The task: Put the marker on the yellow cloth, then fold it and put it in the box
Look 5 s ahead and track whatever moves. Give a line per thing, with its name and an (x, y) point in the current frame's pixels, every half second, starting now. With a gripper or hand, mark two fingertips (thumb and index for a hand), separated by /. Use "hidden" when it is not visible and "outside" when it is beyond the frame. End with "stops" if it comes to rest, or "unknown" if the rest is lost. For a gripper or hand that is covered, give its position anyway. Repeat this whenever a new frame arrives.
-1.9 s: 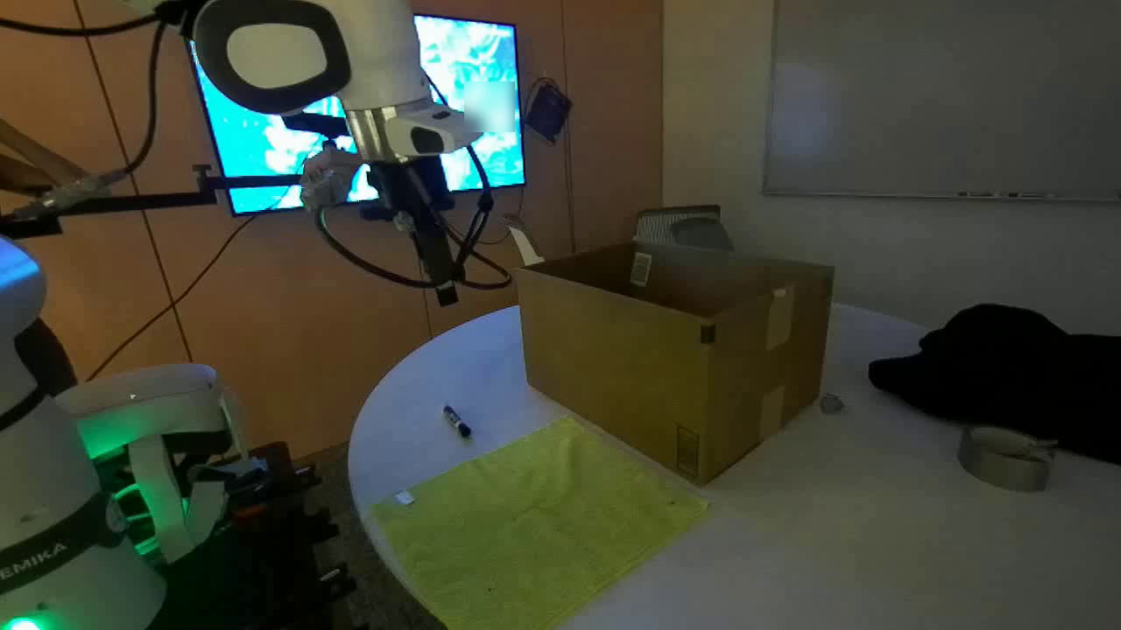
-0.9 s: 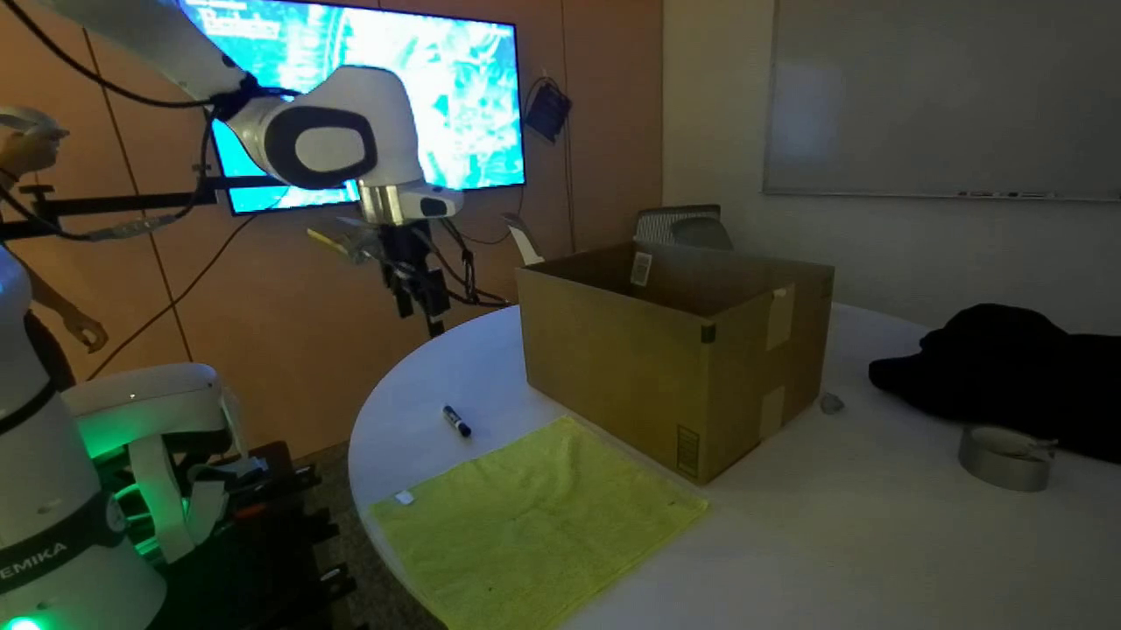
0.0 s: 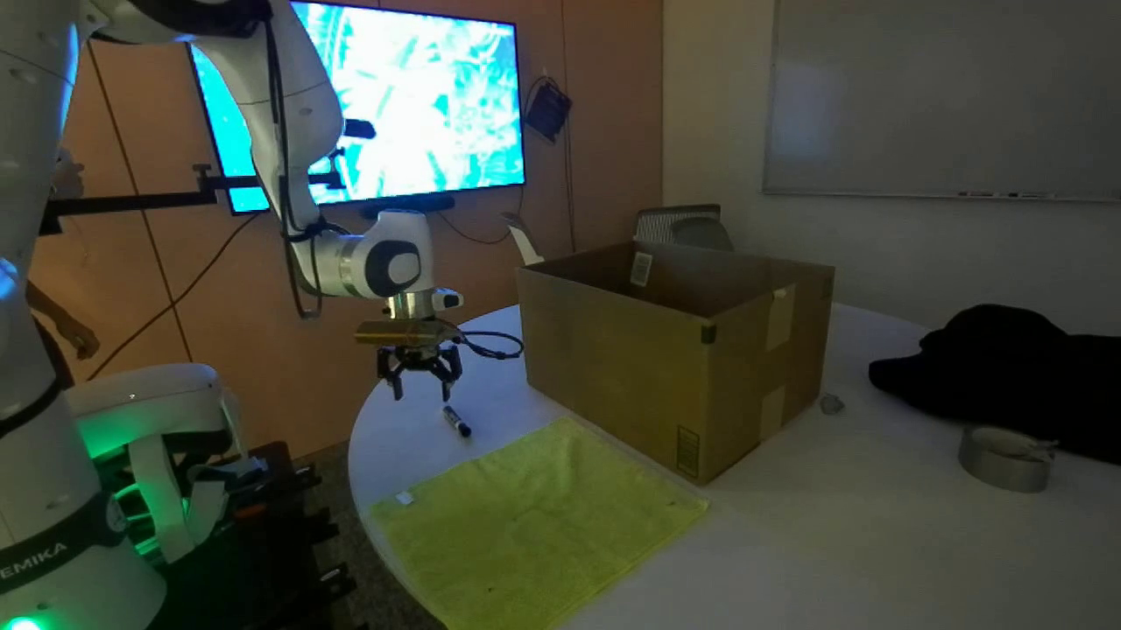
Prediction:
black marker: (457, 422) (457, 422) (458, 422) (459, 422) (460, 424) (466, 427) (483, 434) (498, 447) (510, 477) (516, 501) (518, 501)
gripper: (445, 398)/(401, 398) (464, 411)/(419, 415) (474, 419)/(428, 425) (470, 420)/(446, 424) (468, 419)/(458, 420) (475, 425)/(465, 425) (491, 432)/(482, 430) (512, 445)/(505, 440) (525, 481)/(522, 474) (525, 511)/(524, 503) (530, 511)/(525, 493)

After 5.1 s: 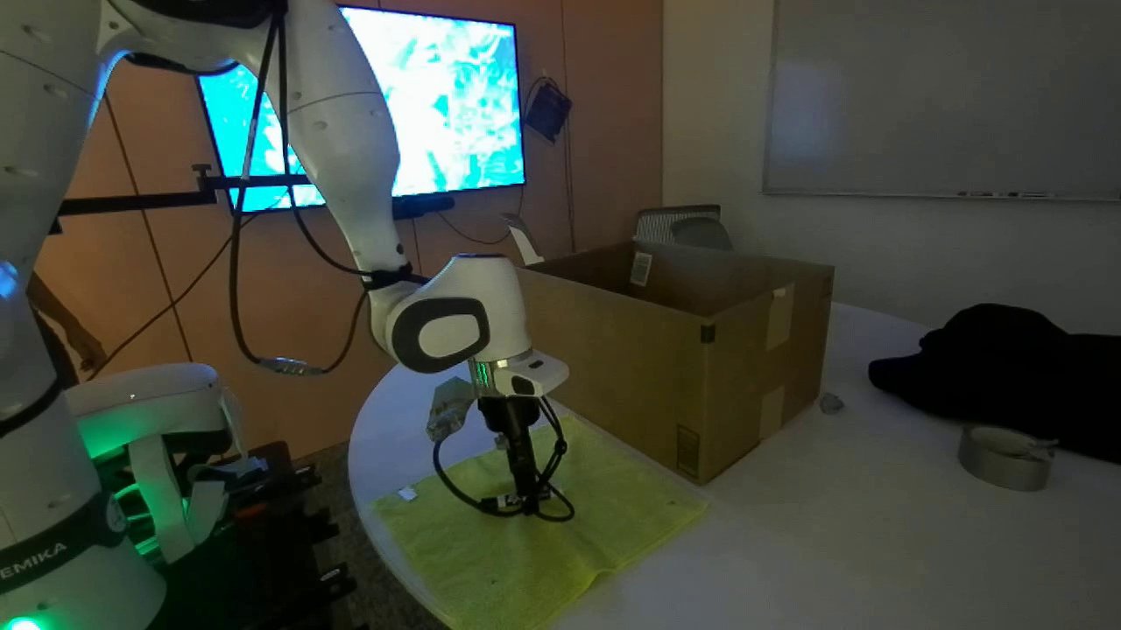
gripper: (532, 512)/(527, 488) (531, 486)/(520, 457) (489, 473)/(475, 446) (480, 477)/(463, 451) (483, 479)/(465, 453) (487, 476)/(476, 461) (489, 475)/(481, 463) (494, 476)/(492, 473) (515, 475)/(513, 471) (529, 493)/(528, 488) (528, 537)/(530, 531)

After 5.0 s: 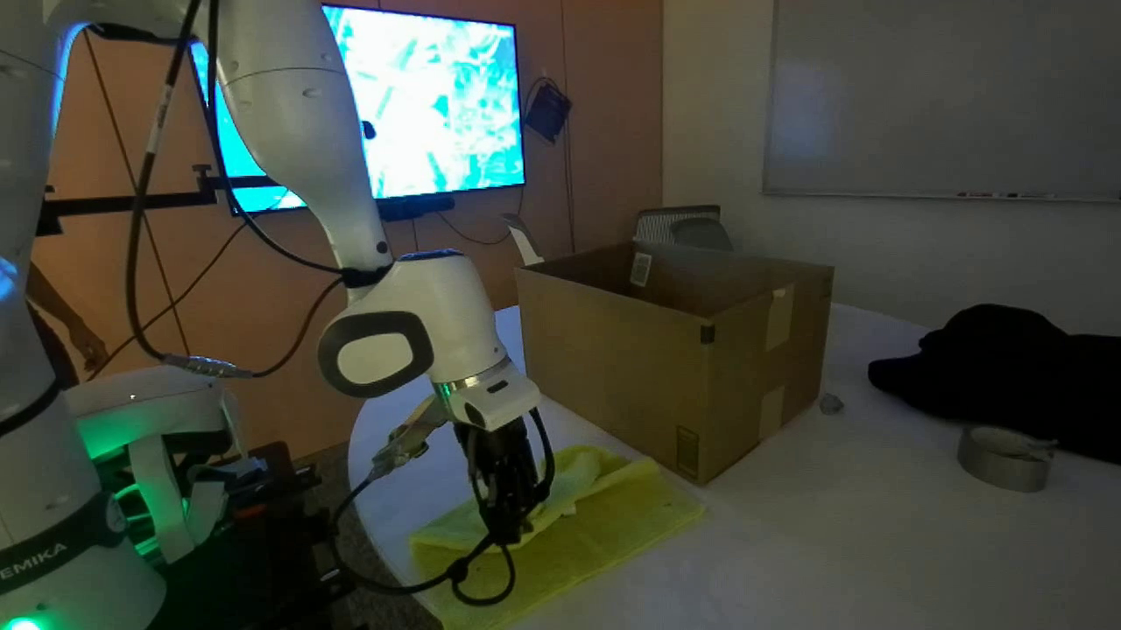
gripper: (528, 537)/(530, 531) (513, 568)/(522, 542) (501, 578)/(523, 525) (474, 607)/(506, 550) (467, 611)/(502, 554) (462, 598)/(494, 541) (457, 597)/(484, 538) (481, 576)/(500, 516) (487, 563)/(503, 503) (455, 587)/(478, 524) outside/(455, 562)

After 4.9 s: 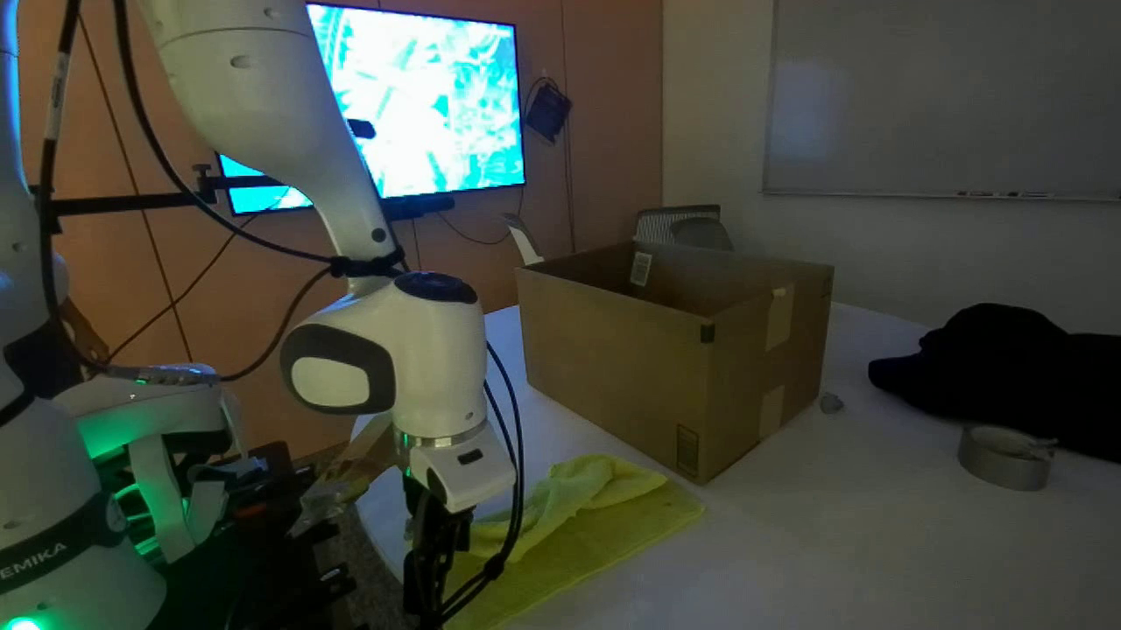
yellow cloth: (543, 535) (543, 535) (543, 535) (543, 537) (542, 538) (539, 542) (554, 527) (569, 512) (582, 494) (583, 461) (590, 464)
gripper: (435, 618)/(460, 551) outside/(449, 582) outside/(468, 580) outside/(475, 583) outside/(475, 583) outside/(469, 614) (482, 594)/(482, 589) (514, 513)/(514, 510) (528, 462)/(527, 459) (540, 393)/(539, 390) (538, 387)/(536, 382)

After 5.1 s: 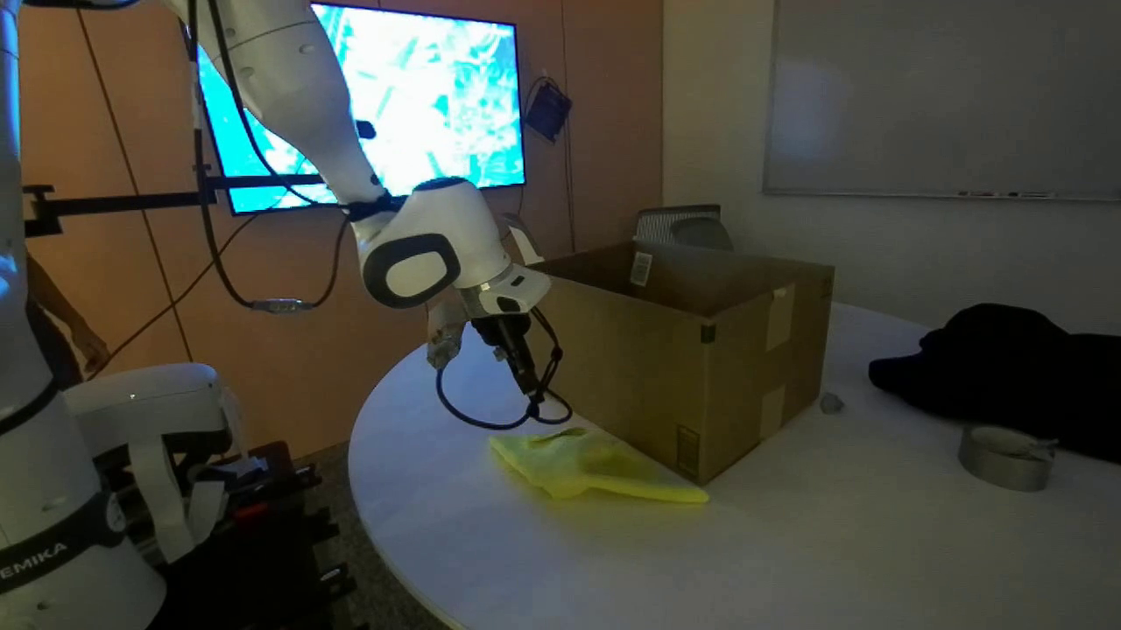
yellow cloth: (592, 467) (592, 467) (592, 467) (592, 467) (593, 468) (598, 469) (605, 470) (617, 469) (619, 468) (622, 470) (636, 478)
human hand on the right: (109, 359)/(93, 374) (114, 355)/(98, 370) (118, 352)/(103, 365) (108, 357)/(92, 370) (97, 362)/(81, 374) (92, 362)/(74, 373) (88, 362)/(69, 373) (93, 360)/(74, 373) (95, 361)/(77, 373) (97, 364)/(80, 376) (104, 366)/(89, 379)
gripper: (539, 400)/(535, 389) (541, 424)/(532, 395) (520, 421)/(496, 396) (499, 412)/(467, 391) (523, 406)/(483, 389) (555, 448)/(509, 433) (596, 479)/(549, 462) (608, 481)/(564, 465) (597, 480)/(578, 472) (585, 477)/(580, 475) (607, 480)/(601, 477)

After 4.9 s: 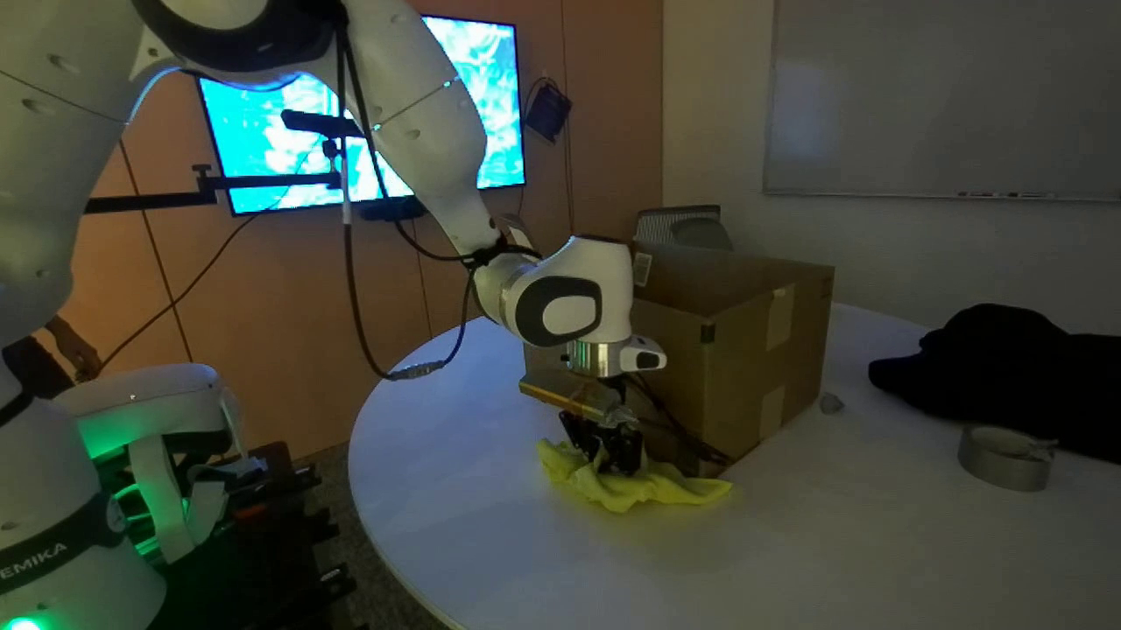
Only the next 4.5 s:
yellow cloth: (631, 478) (667, 476) (666, 423) (668, 362) (671, 300) (673, 259) hidden hidden hidden hidden
human hand on the right: (100, 367)/(84, 380) (132, 360)/(116, 373) (145, 359)/(130, 371) (151, 357)/(135, 370) (157, 356)/(140, 368) (162, 356)/(145, 367) (166, 356)/(148, 367) (168, 357)/(152, 367) (161, 358)/(156, 368) (138, 366)/(156, 369)
gripper: (602, 481)/(595, 478) (633, 449)/(626, 445) (641, 388)/(634, 385) (652, 284)/(646, 283) (652, 209)/(646, 208) (653, 216)/(648, 215) (641, 229)/(629, 225) (643, 260)/(610, 250) (626, 261)/(588, 248) (554, 289)/(518, 269)

